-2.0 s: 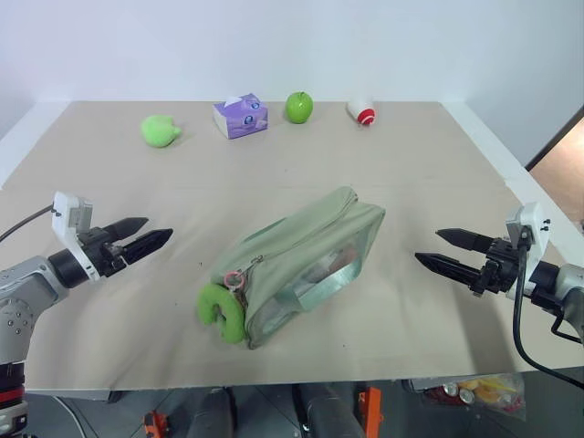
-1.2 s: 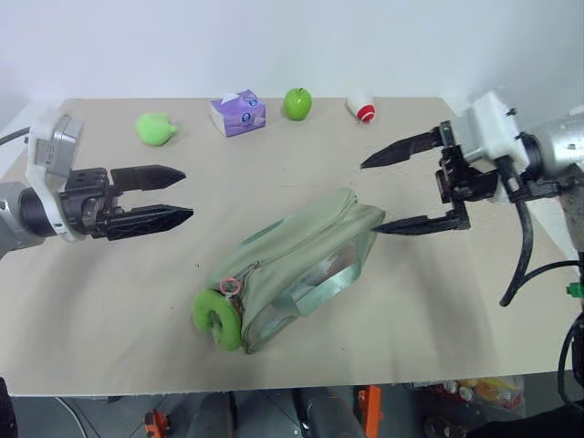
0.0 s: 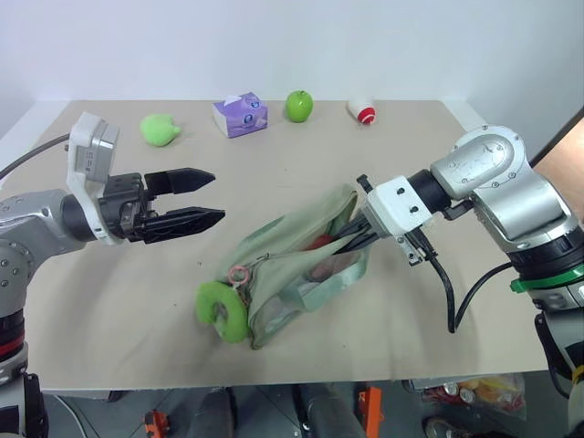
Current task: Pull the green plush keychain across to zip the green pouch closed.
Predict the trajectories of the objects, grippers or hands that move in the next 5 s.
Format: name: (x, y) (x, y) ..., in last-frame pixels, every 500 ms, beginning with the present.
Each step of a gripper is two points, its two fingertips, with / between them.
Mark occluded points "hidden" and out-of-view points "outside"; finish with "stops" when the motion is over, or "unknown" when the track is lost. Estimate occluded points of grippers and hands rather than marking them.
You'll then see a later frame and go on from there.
green pouch with clear window: (296, 262) (318, 224) (324, 221) (318, 221) (320, 221) (316, 220) (316, 220) (314, 217) stops
green plush keychain: (223, 309) (227, 217) (236, 213) (232, 194) (235, 193) (231, 193) stops
left gripper: (216, 177)/(225, 214) (214, 177)/(225, 213) (212, 175)/(223, 209) (207, 177)/(219, 210) (197, 189)/(209, 215) (191, 188)/(203, 212) (192, 188)/(206, 212) (183, 193)/(199, 214) (193, 194)/(210, 205) (204, 199)/(222, 205) (214, 195)/(228, 199)
right gripper: (328, 244)/(332, 254) (345, 193)/(336, 214) (348, 195)/(339, 215) (323, 206)/(328, 241) (398, 165)/(401, 205) (409, 209)/(412, 244) (399, 211)/(396, 236) (396, 216)/(392, 223) (393, 217)/(389, 223) (391, 220)/(388, 226) (391, 222)/(388, 228)

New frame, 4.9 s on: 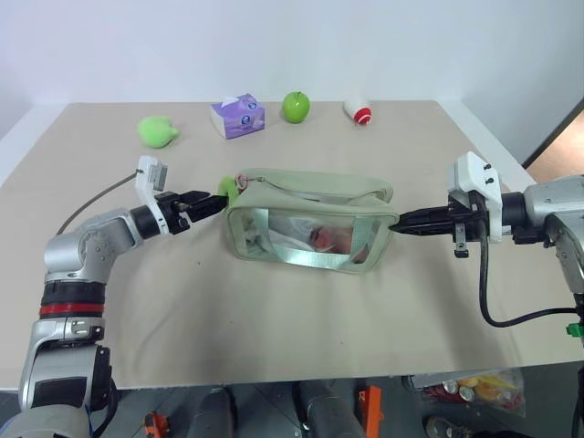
green plush keychain: (228, 192) (228, 188) (227, 189) (226, 189) (228, 179) (229, 176) (228, 176) (228, 161) (262, 119) (317, 172) (315, 174)
left gripper: (211, 194)/(228, 199) (224, 199)/(227, 202) (217, 208)/(220, 210) (213, 209)/(221, 213) (225, 193)/(231, 197) (231, 184)/(235, 187) (232, 187)/(235, 191) (230, 169)/(233, 173) (260, 117)/(264, 124) (326, 153)/(328, 163) (293, 131)/(306, 155)
right gripper: (391, 222)/(388, 228) (391, 222)/(387, 228) (390, 221)/(386, 227) (389, 219)/(385, 225) (388, 219)/(384, 225) (388, 219)/(384, 225) (387, 219)/(384, 225) (386, 219)/(382, 225) (385, 218)/(382, 224) (383, 220)/(379, 227) (380, 219)/(377, 225)

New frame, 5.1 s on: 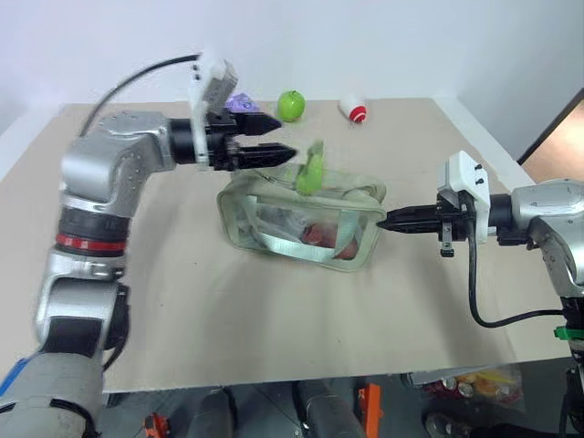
green plush keychain: (311, 172) (310, 172) (310, 173) (311, 175) (312, 176) (312, 177) (314, 179) (316, 181) (305, 175) (297, 174) (296, 174)
left gripper: (282, 124)/(297, 151) (226, 144)/(239, 173) (218, 179)/(229, 203) (225, 193)/(236, 210) (232, 205)/(235, 209) (232, 211)/(235, 214) (233, 212)/(236, 215) stops
right gripper: (380, 218)/(376, 224) (378, 215)/(374, 222) (378, 216)/(374, 222) (378, 217)/(374, 224) (379, 218)/(375, 224) (399, 119)/(393, 162) (359, 153)/(354, 189) (318, 187)/(314, 215) (308, 185)/(300, 212) (309, 171)/(303, 195) (297, 173)/(286, 208)

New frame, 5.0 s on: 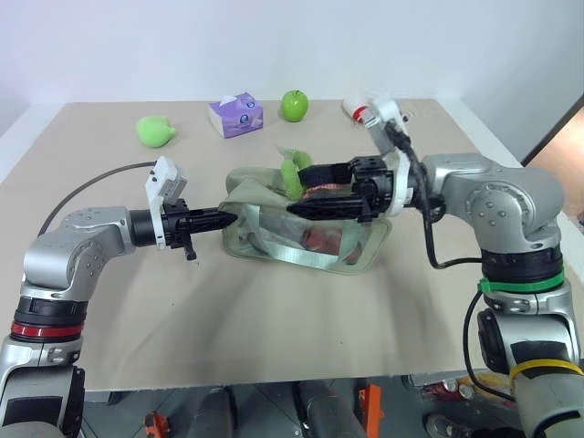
green plush keychain: (296, 174) (284, 179) (286, 181) (288, 171) (286, 173) (287, 175) (322, 130) (359, 171) (396, 213) (402, 246) (389, 251)
right gripper: (297, 173)/(286, 208) (282, 183)/(267, 204) (289, 187)/(272, 203) (292, 170)/(281, 191) (287, 168)/(282, 193) (293, 183)/(284, 193) (339, 119)/(329, 130) (374, 163)/(367, 172) (410, 208)/(408, 214) (405, 243)/(405, 248) (391, 245)/(391, 252)

